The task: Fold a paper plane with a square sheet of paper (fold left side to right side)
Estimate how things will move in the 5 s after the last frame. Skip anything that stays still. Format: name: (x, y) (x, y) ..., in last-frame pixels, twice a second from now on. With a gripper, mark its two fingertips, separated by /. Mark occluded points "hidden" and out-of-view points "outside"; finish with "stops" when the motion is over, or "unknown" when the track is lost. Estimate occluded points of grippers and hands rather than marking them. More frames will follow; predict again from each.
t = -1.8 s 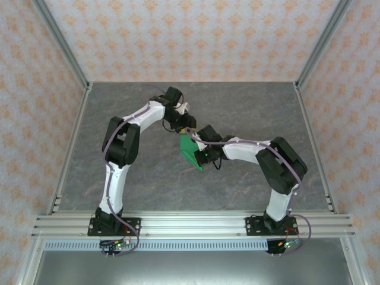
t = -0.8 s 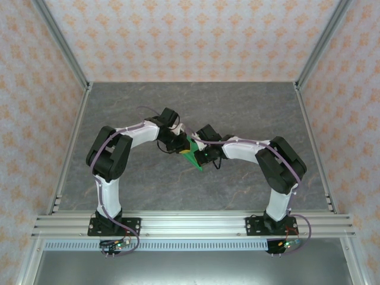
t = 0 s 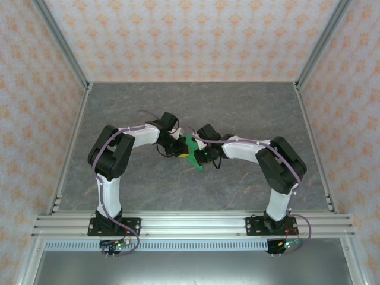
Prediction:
robot's right gripper: (198, 158)/(199, 158) (196, 151)/(200, 150) (190, 165)/(193, 165) (191, 167)/(194, 168) (194, 165)/(196, 166) (190, 162)/(191, 162) (196, 165)/(197, 165) (198, 168)/(199, 168) (209, 173)/(209, 173) (200, 166)/(201, 167) (201, 168)/(201, 168)

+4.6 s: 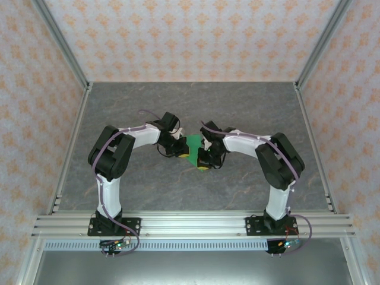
robot's left gripper: (188, 155)/(188, 155) (185, 153)/(186, 153) (195, 162)/(195, 162) (195, 165)/(195, 165) (194, 164)/(194, 164) (183, 154)/(183, 154) (173, 149)/(174, 149) (179, 151)/(185, 148) (182, 154)/(188, 150) (185, 150)/(190, 147) (186, 147)/(191, 143)
robot's right gripper: (200, 168)/(200, 168) (201, 168)/(202, 168) (201, 168)/(202, 168) (201, 168)/(202, 168) (202, 168)/(202, 168) (202, 168)/(202, 168) (204, 165)/(204, 165) (199, 150)/(207, 148) (193, 163)/(202, 158) stops

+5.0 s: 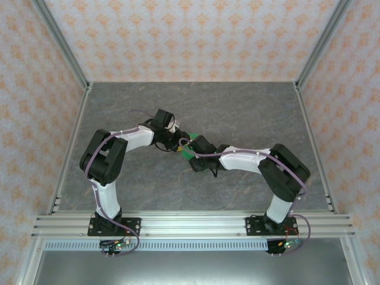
robot's left gripper: (186, 147)/(191, 144) (186, 147)/(191, 144) (180, 142)/(189, 137) (175, 147)/(181, 143) (184, 152)/(189, 150) (186, 150)/(191, 147) stops
robot's right gripper: (195, 164)/(202, 159) (198, 162)/(200, 160) (198, 162)/(199, 161) (197, 161)/(198, 161) (196, 159)/(197, 159) (196, 160)/(197, 160) (196, 161)/(196, 161) (195, 161)/(197, 161) (193, 160)/(197, 161) (196, 148)/(201, 150) (195, 146)/(199, 148)

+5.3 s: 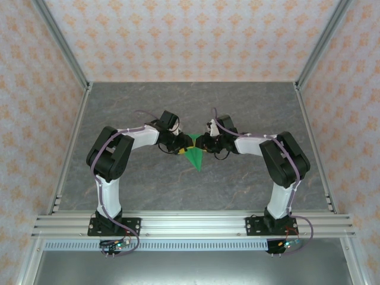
robot's left gripper: (187, 151)/(193, 147) (187, 151)/(193, 147) (187, 151)/(192, 147) (187, 151)/(192, 147) (187, 151)/(192, 147) (187, 151)/(192, 147) (187, 151)/(192, 147) (187, 151)/(192, 147) (187, 150)/(193, 147) (194, 140)/(196, 139) (195, 143)/(197, 143)
robot's right gripper: (194, 145)/(197, 147) (196, 146)/(196, 146) (201, 149)/(202, 149) stops

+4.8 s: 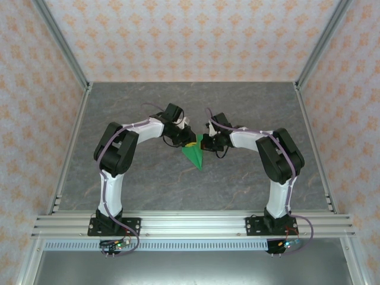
robot's right gripper: (202, 148)/(202, 148) (202, 148)/(202, 148) (202, 147)/(202, 147) (202, 148)/(202, 148) (202, 148)/(202, 148) (202, 147)/(203, 147) (195, 147)/(197, 147) (193, 159)/(194, 160) (194, 163)/(196, 163) stops

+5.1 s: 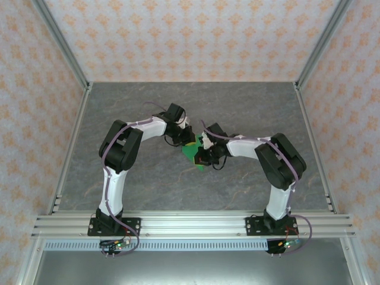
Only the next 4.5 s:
robot's right gripper: (195, 164)/(196, 164) (198, 165)/(198, 165) (202, 168)/(202, 168) (198, 159)/(198, 159) (203, 164)/(204, 165) (204, 160)/(204, 160) (198, 157)/(199, 157) (201, 161)/(202, 161) (197, 153)/(197, 153) (195, 155)/(196, 155)

